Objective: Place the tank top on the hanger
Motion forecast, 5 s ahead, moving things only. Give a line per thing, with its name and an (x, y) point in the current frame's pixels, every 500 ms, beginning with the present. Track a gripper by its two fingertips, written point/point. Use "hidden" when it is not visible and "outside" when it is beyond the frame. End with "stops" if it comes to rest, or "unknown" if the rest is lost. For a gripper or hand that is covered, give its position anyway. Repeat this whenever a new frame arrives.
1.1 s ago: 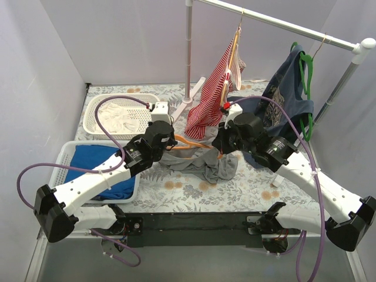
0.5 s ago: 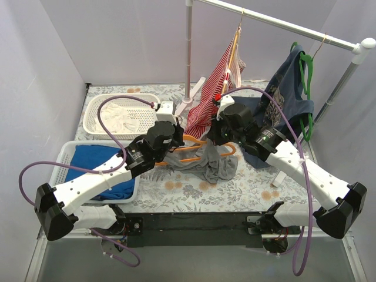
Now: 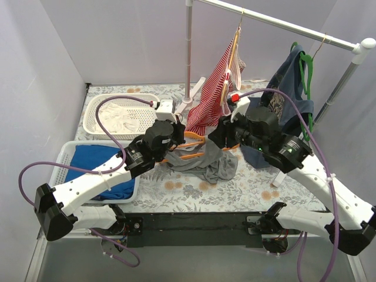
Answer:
grey tank top: (203, 160) (201, 161) (199, 162) (200, 163) (204, 164) (216, 163) (235, 164) (240, 159) (236, 144) (234, 127) (240, 114)
orange hanger: (197, 148) (202, 149) (208, 150) (213, 153) (218, 156) (236, 155) (261, 152) (270, 145) (268, 114) (262, 87) (270, 71)
robot's left gripper: (183, 125)/(185, 125) (192, 108)/(194, 109) (201, 118)/(202, 119) (207, 122)/(208, 123) (199, 114)/(216, 131) (188, 118)/(203, 140) (185, 123)/(199, 145) (184, 129)/(198, 150) (187, 130)/(201, 150) stops
robot's right gripper: (209, 135)/(216, 131) (220, 135)/(229, 126) (217, 148)/(224, 137) (223, 158)/(223, 158) (231, 164)/(231, 164) (253, 165)/(253, 165) (278, 172)/(278, 172) (286, 163)/(286, 163) (269, 120)/(269, 120) (273, 93)/(273, 93) (272, 82)/(272, 82)

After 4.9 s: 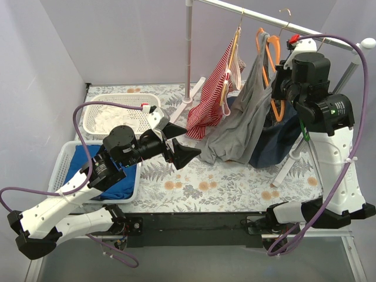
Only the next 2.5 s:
orange hanger: (271, 71) (266, 72) (265, 74) stops
robot's left gripper: (187, 131)/(201, 150) (187, 131)/(201, 150) (186, 130)/(202, 147) (186, 131)/(204, 141) (176, 144)/(196, 147) (164, 159)/(184, 157)
robot's right gripper: (275, 83)/(275, 83) (269, 83)/(269, 83) (262, 88)/(273, 88) (262, 103)/(284, 101) (225, 140)/(238, 131) (209, 171)/(223, 162)

